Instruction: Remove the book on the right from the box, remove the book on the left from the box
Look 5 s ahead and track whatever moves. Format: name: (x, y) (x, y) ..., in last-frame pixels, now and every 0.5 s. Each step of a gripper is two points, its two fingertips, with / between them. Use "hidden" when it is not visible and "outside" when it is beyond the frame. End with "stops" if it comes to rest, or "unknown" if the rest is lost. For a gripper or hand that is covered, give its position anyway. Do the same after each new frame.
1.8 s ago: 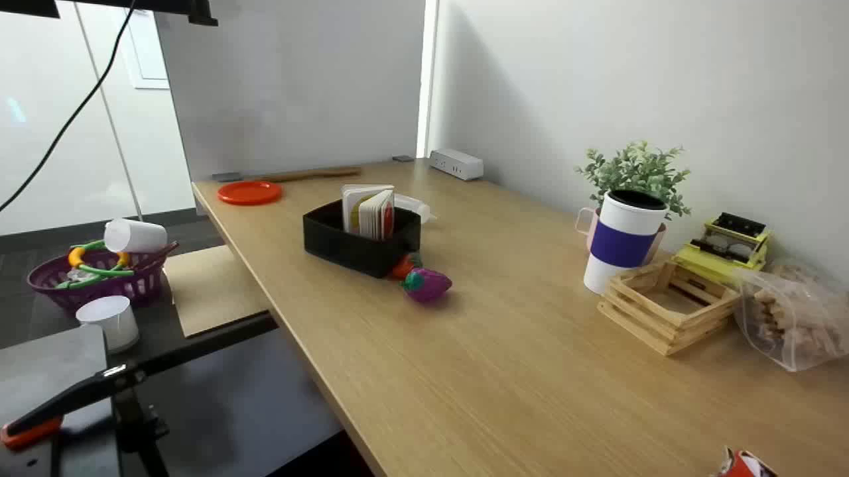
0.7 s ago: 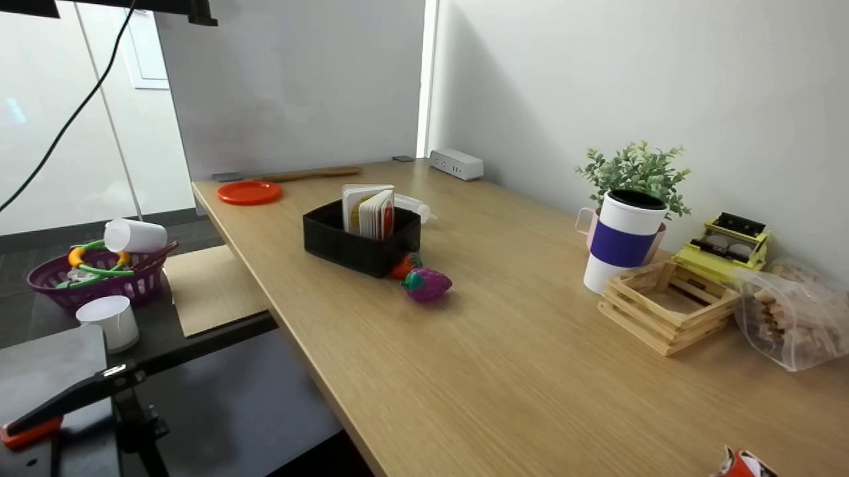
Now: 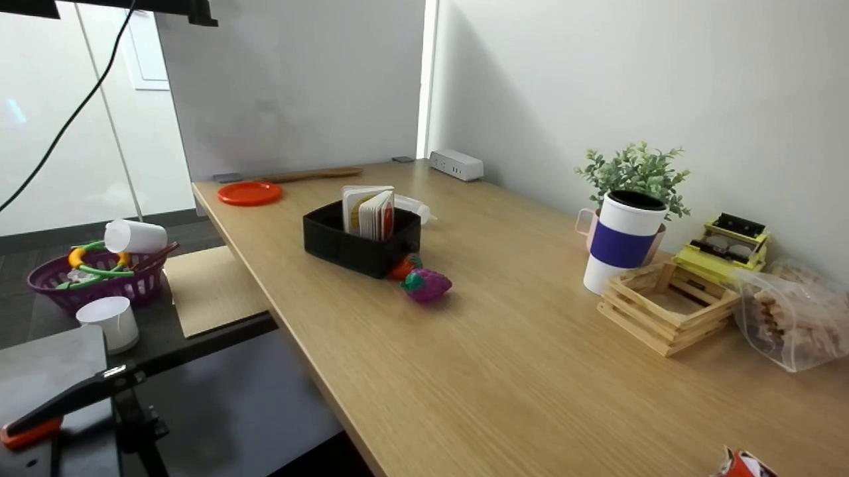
gripper: outside outside (476, 54)/(343, 3) (434, 141)/(326, 98) (437, 144)/(330, 100) (413, 134)/(327, 103) (381, 150)/(310, 128) (424, 163)/(366, 152) (454, 161)/(400, 150) (454, 160)/(399, 150) (428, 184)/(376, 173)

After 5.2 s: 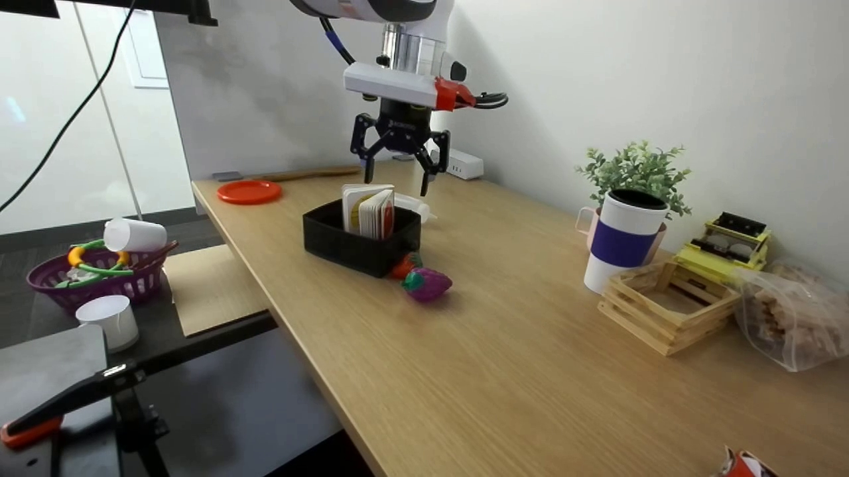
board book with orange picture: (377, 223) (377, 223) (377, 223) (377, 223) (380, 223) (383, 222) (385, 217) (395, 199) (413, 172) (439, 182) (452, 218)
gripper: (422, 193)/(372, 183) (422, 204)/(372, 192) (416, 209)/(366, 196) (412, 215)/(363, 201) (398, 221)/(371, 213) (386, 220)/(379, 217) (388, 215)/(380, 213) (402, 189)/(394, 188) (418, 159)/(410, 158) (445, 170)/(436, 169) (460, 207)/(452, 206)

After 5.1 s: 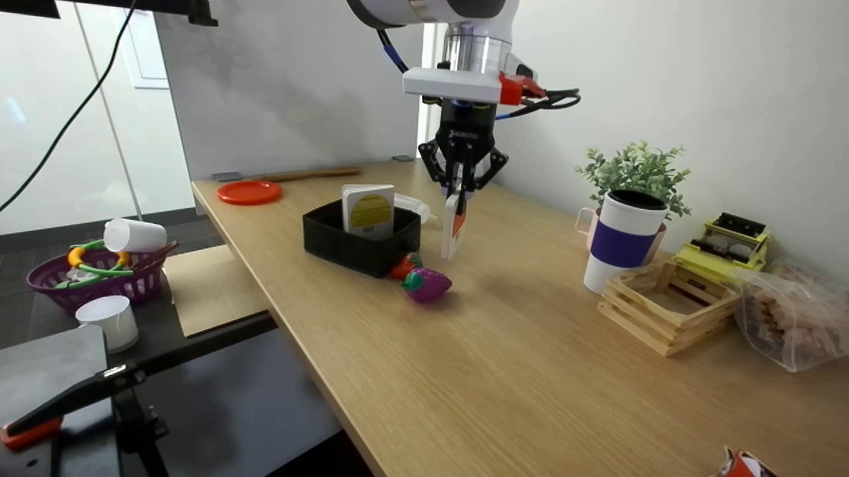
board book with orange picture: (454, 223) (454, 242) stops
gripper: (460, 213)/(452, 212) (461, 231)/(453, 230) (467, 229)/(453, 226) (481, 226)/(439, 217) (487, 198)/(436, 191) (469, 137)/(416, 142) (421, 129)/(376, 125) (415, 139)/(384, 127) (409, 153)/(385, 136) (410, 157)/(388, 141) (389, 177)/(375, 161)

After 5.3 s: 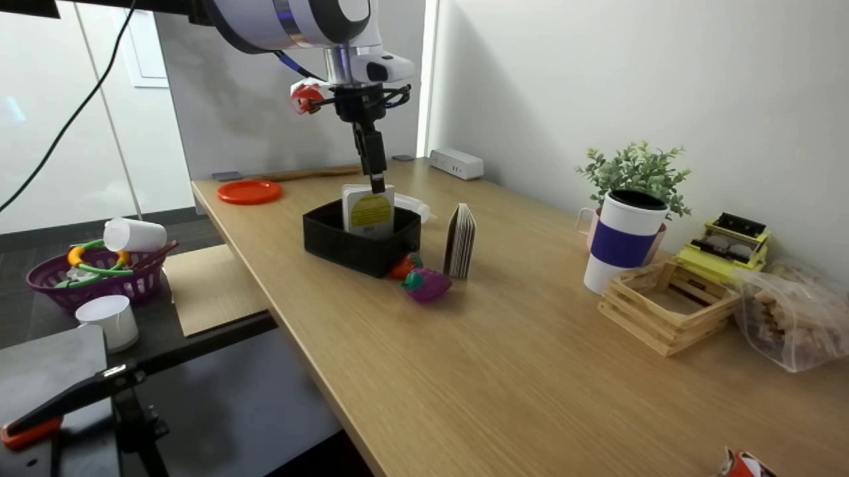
board book with yellow circle: (369, 215) (369, 215) (369, 215) (368, 208) (367, 188) (364, 173) (359, 162) (354, 152) (364, 150) (388, 150) (380, 152)
gripper: (379, 190)/(369, 174) (371, 205)/(364, 189) (366, 212)/(362, 205) (365, 209)/(363, 206) (363, 197)/(362, 195) (364, 150)/(362, 148) (352, 130)/(348, 130) (355, 143)/(349, 142) (361, 148)/(355, 148) (394, 141)/(388, 141) (383, 149)/(375, 148)

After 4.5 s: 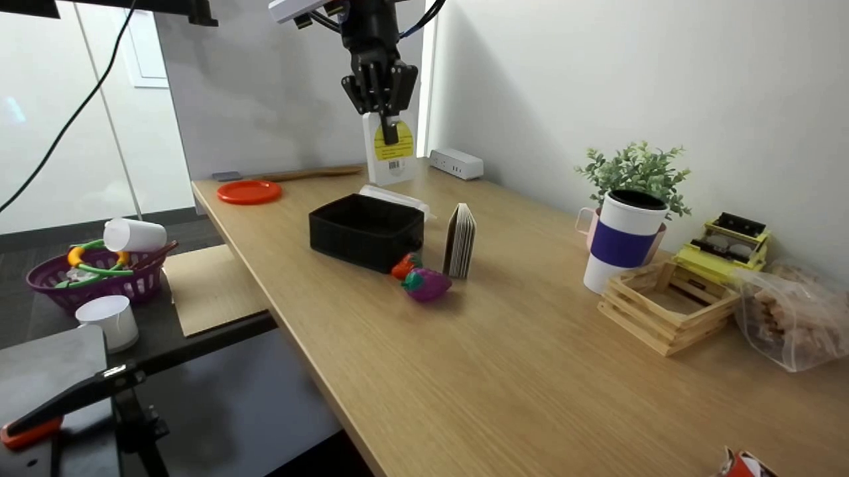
board book with yellow circle: (389, 150) (381, 152) (369, 162) (389, 157) (452, 133) (471, 131) (482, 136) (502, 141) (512, 175) (509, 207) (503, 216)
gripper: (392, 142)/(386, 142) (385, 148)/(377, 147) (375, 157)/(366, 155) (395, 154)/(386, 153) (466, 125)/(456, 124) (485, 119)/(475, 119) (492, 134)/(481, 134) (512, 129)/(502, 130) (518, 171)/(509, 170) (518, 215)/(509, 213) (507, 219)/(498, 216)

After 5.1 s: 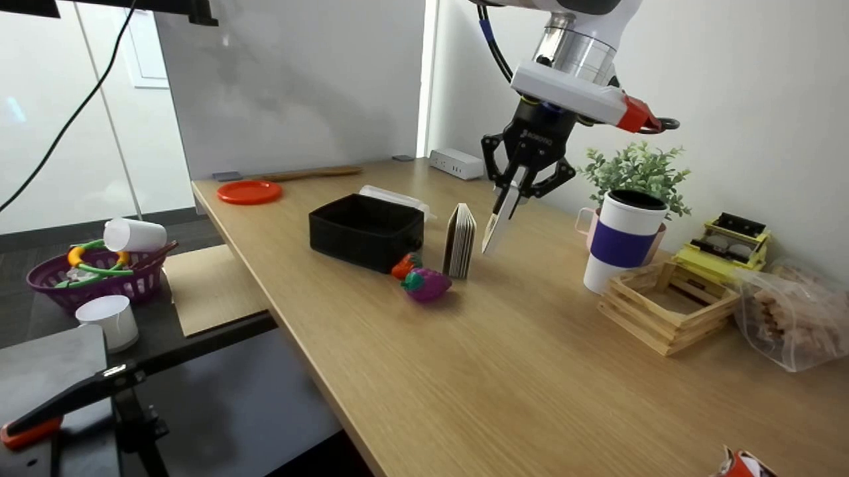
board book with yellow circle: (501, 215) (508, 232) (508, 232) (507, 241) (506, 250) (505, 250) (507, 250) (510, 250) stops
gripper: (507, 218)/(499, 215) (515, 232)/(506, 230) (516, 232)/(507, 230) (516, 239)/(508, 236) (513, 253)/(506, 249) (513, 251)/(506, 247) (517, 247)/(510, 244) (524, 260)/(498, 249) (535, 262)/(489, 243) (536, 261)/(490, 241) (541, 246)/(494, 229)

